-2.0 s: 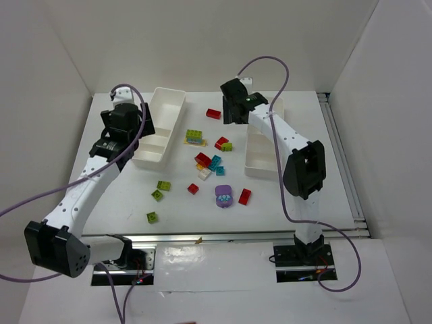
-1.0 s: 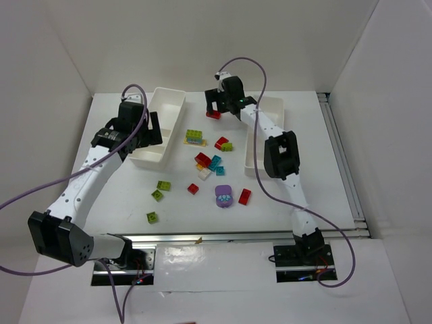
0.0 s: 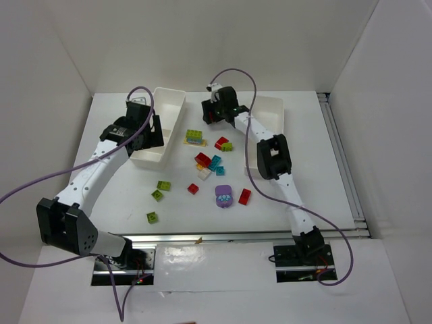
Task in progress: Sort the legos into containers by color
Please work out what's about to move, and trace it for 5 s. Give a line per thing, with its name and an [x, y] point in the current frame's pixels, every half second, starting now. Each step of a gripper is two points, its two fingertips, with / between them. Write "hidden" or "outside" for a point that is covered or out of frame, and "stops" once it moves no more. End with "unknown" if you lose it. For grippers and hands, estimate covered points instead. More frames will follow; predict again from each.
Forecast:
red rectangular brick: [212, 116] hidden hidden hidden [258, 131] stops
red rectangular brick: [245, 196] [245, 196] [245, 196] [245, 196] [245, 196] [245, 196] [245, 196] [247, 198] [258, 148] [275, 117] [273, 118]
robot's left gripper: [134, 144]/[157, 141] [133, 144]/[157, 141] [142, 139]/[165, 136] [170, 153]/[191, 153] [170, 152]/[193, 154] [172, 166]/[194, 168] [171, 166]/[193, 168] [171, 180]/[192, 180] [177, 184]/[198, 187] [181, 186]/[200, 190] [186, 185]/[200, 188]
robot's right gripper: [203, 119]/[213, 115] [208, 118]/[214, 115] [239, 93]/[247, 93] [272, 107]/[279, 109] [261, 112]/[280, 115] [242, 170]/[262, 174] [239, 191]/[254, 194] [242, 198]/[251, 200] [250, 151]/[258, 153] [273, 114]/[280, 117] [264, 100]/[278, 106]

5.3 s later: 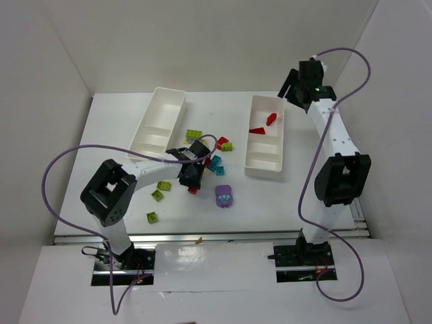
small red square brick: [192, 190] [221, 159] [253, 127] hidden hidden hidden [273, 132] stops
red rectangular brick: [221, 143] [221, 143] [221, 143] [221, 143] [221, 143] [221, 143] [221, 143] [219, 143] [216, 143] [218, 142] [250, 122]
robot's left gripper: [191, 186]/[196, 187] [239, 114]/[246, 115] [257, 118]/[262, 117] [258, 115]/[272, 113] [186, 87]/[204, 80] [152, 136]/[173, 130] [147, 135]/[169, 128] [146, 135]/[168, 129] [146, 135]/[168, 129] [146, 135]/[168, 130] [148, 147]/[168, 144]
robot's right gripper: [283, 95]/[298, 102] [303, 121]/[319, 130] [306, 143]/[320, 155] [301, 145]/[315, 156] [230, 123]/[245, 125] [211, 126]/[227, 126] [215, 144]/[232, 144] [211, 142]/[225, 142] [211, 143]/[222, 142] [215, 141]/[222, 140] [246, 104]/[253, 105]

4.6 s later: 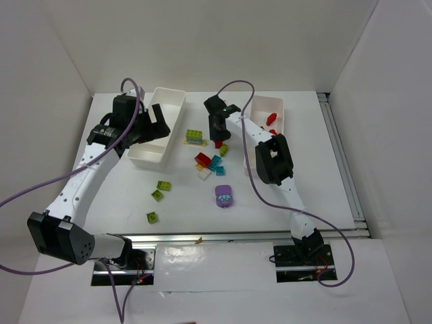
red rectangular brick: [219, 142] [255, 119] [271, 114] [261, 122] [260, 119] stops
lime green square brick: [152, 217] [152, 217] [152, 217] [152, 217] [153, 215] [157, 199] [152, 156] [155, 139] hidden [161, 142] [161, 142]
robot's left gripper: [146, 135]/[168, 130] [147, 152]/[167, 149] [143, 201]/[164, 193] [141, 213]/[161, 203] [148, 220]/[159, 213] [157, 203]/[164, 200] [150, 149]/[157, 146] [149, 137]/[157, 133] [151, 143]/[169, 136] [150, 194]/[166, 185] [152, 202]/[163, 194]
robot's right gripper: [215, 140]/[222, 140] [257, 95]/[264, 97] [270, 109]/[278, 112] [261, 101]/[278, 106] [261, 97]/[279, 102] [262, 102]/[280, 107] [269, 104]/[287, 110] [270, 109]/[288, 115] [271, 110]/[289, 116] [268, 114]/[286, 119] [267, 114]/[285, 119]

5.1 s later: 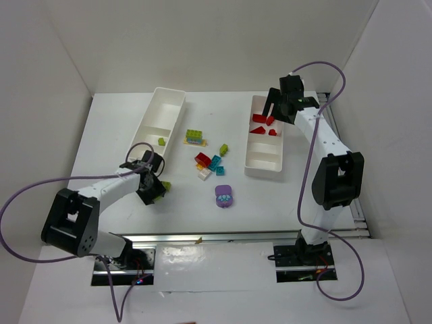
lime green square brick: [157, 196] [155, 185] hidden [157, 136] hidden [147, 140] [147, 140] hidden hidden [147, 140] [147, 140]
lime green oblong brick: [164, 186] [164, 186] [164, 186] [164, 186] [164, 186] [165, 185] [169, 180] hidden [154, 141] stops
robot's left gripper: [153, 202]/[161, 195] [154, 188]/[161, 184] [148, 141]/[155, 137] [145, 137]/[161, 129] [154, 173]/[174, 167] [158, 190]/[173, 181] [163, 187]/[170, 183] [171, 152]/[179, 148] [149, 143]/[156, 138] [146, 144]/[162, 135] [154, 125]/[171, 117]
robot's right gripper: [267, 114]/[285, 119] [267, 114]/[285, 119] [268, 116]/[287, 121] [272, 121]/[291, 126] [267, 124]/[286, 128] [265, 125]/[284, 129] [263, 125]/[282, 129] [263, 125]/[282, 129] [257, 126]/[276, 130] [221, 140]/[239, 140] [216, 142]/[233, 143]

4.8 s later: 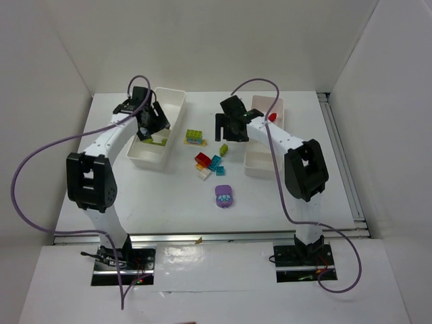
small lime green brick: [223, 150] [223, 150] [223, 150] [222, 149] [194, 132] [163, 125] [157, 139] stops
robot's left gripper: [151, 136]/[167, 128] [151, 127]/[169, 120] [147, 130]/[165, 123] [146, 132]/[165, 124] [132, 131]/[150, 121] [112, 144]/[129, 130] [113, 150]/[129, 136] [118, 149]/[134, 136] [123, 148]/[140, 137] [126, 148]/[142, 137] [130, 147]/[146, 137]
robot's right gripper: [219, 140]/[236, 140] [214, 146]/[228, 146] [217, 148]/[229, 149] [220, 150]/[226, 151] [197, 135]/[203, 135] [157, 122]/[162, 122] [147, 131]/[160, 128] [185, 123]/[203, 119] [197, 158]/[212, 148] [199, 164]/[210, 157] [199, 159]/[205, 156]

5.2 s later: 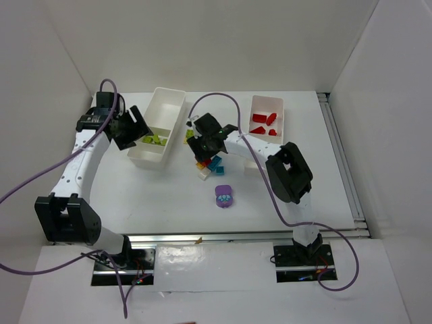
red rounded brick: [204, 159] [204, 158] [205, 147] [224, 124] [223, 121] [223, 120] [230, 117] [251, 106] [268, 114] [267, 117] [258, 121]
yellow brick: [200, 165] [201, 163] [201, 151] [217, 127] [217, 124] [216, 123] [213, 125] [205, 128] [203, 130] hidden hidden
robot's left gripper: [135, 144]/[151, 134] [137, 142]/[153, 132] [147, 135]/[163, 128] [184, 126]/[198, 130] [210, 126]/[221, 138] [215, 123]/[223, 132] [213, 126]/[219, 132] [206, 131]/[211, 136] [202, 137]/[208, 138] [204, 139]/[210, 140] [207, 139]/[214, 140]
robot's right gripper: [198, 160]/[207, 154] [200, 160]/[208, 155] [201, 149]/[207, 147] [224, 120]/[227, 122] [222, 117]/[223, 120] [221, 118]/[222, 122] [224, 119]/[225, 123] [250, 105]/[255, 108] [264, 113]/[271, 115] [264, 114]/[271, 115] [259, 106]/[273, 109]

